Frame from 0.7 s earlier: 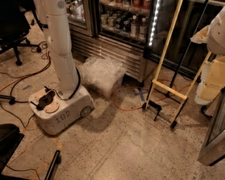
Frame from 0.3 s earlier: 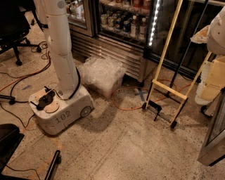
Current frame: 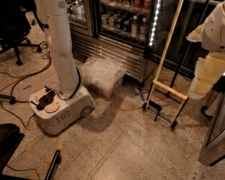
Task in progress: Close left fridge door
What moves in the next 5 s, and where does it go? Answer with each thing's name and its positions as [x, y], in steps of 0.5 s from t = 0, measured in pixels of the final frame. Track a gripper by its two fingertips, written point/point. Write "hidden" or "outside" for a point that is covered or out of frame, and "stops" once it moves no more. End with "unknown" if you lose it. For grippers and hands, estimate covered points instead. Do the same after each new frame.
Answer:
steel-framed glass fridge door: [216, 138] [216, 138] [216, 138] [216, 138] [216, 138] [216, 138] [216, 138] [216, 138] [216, 138] [209, 109] [202, 81]
robot gripper: [193, 97]/[187, 38] [179, 107]/[175, 58] [177, 109]/[173, 63] [179, 108]/[176, 62] [187, 105]/[186, 60] [192, 102]/[194, 59] [190, 101]/[192, 61] [185, 101]/[188, 67] [180, 92]/[185, 62] [179, 92]/[184, 63] [179, 91]/[183, 64]

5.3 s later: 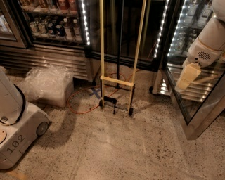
steel-framed glass fridge door: [198, 62] [197, 65] [197, 69] [188, 64] [189, 69] [191, 74] [188, 71] [182, 66] [177, 63] stops
robot gripper: [179, 91]/[183, 65] [180, 86]/[181, 71] [181, 81]/[178, 77] stops

